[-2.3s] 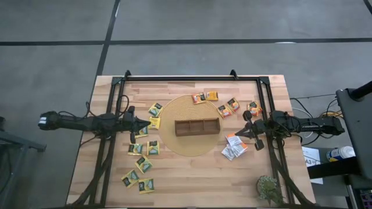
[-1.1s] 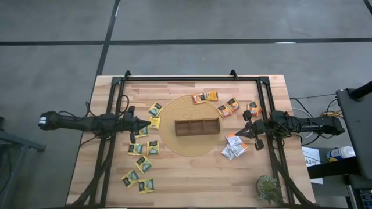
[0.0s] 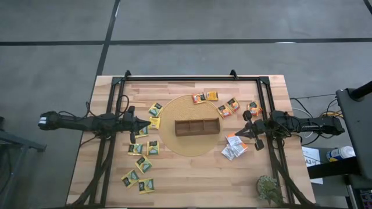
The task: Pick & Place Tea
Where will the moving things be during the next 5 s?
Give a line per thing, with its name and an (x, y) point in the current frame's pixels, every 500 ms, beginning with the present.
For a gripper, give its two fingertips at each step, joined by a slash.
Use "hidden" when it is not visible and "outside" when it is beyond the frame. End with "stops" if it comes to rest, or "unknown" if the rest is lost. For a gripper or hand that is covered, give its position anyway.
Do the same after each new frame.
robot's right gripper: (236, 135)/(236, 135) (236, 135)/(236, 135) (236, 135)/(236, 135) (236, 135)/(236, 135) (235, 126)/(235, 126) (258, 96)/(258, 96) (273, 80)/(273, 80) (250, 77)/(250, 77) (222, 71)/(222, 71) (209, 77)/(209, 77) (204, 85)/(204, 85)

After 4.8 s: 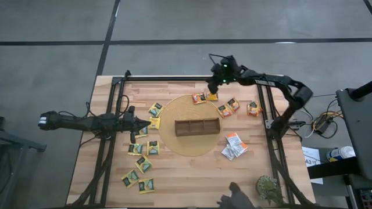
robot's right gripper: (205, 82)/(205, 82) (203, 85)/(203, 85) (204, 87)/(205, 87) (203, 90)/(206, 86) (203, 91)/(205, 88) (202, 92)/(204, 89) (201, 96)/(202, 93) (202, 93)/(202, 93) (199, 94)/(199, 94) (197, 93)/(197, 93) (196, 94)/(196, 94)

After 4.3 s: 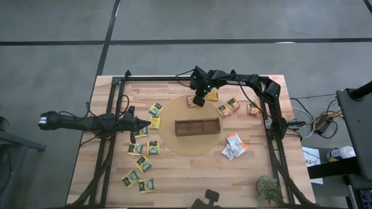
robot's right gripper: (196, 95)/(196, 95) (196, 93)/(196, 93) (197, 93)/(197, 93) (195, 97)/(196, 93) (200, 93)/(203, 89) (201, 95)/(204, 91) (199, 96)/(201, 94) stops

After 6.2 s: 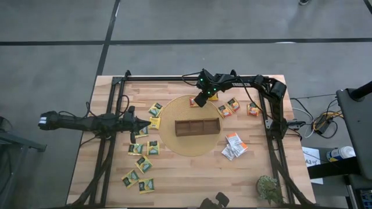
robot's right gripper: (199, 98)/(201, 97) (199, 98)/(201, 97) (197, 99)/(198, 98) (198, 99)/(199, 98) (197, 97)/(197, 97) (196, 94)/(196, 94) (197, 95)/(197, 95) (201, 98)/(201, 98) (206, 105)/(206, 105) (209, 113)/(209, 113) (212, 117)/(212, 117)

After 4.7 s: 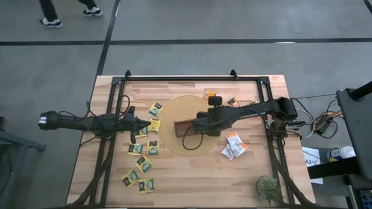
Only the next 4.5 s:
robot's right gripper: (212, 112)/(212, 112) (211, 117)/(211, 117) (211, 117)/(211, 117) (203, 120)/(203, 120) (203, 121)/(203, 121) (204, 122)/(204, 122) (205, 123)/(205, 123) (210, 120)/(210, 120) (214, 116)/(214, 116) (211, 115)/(211, 115)

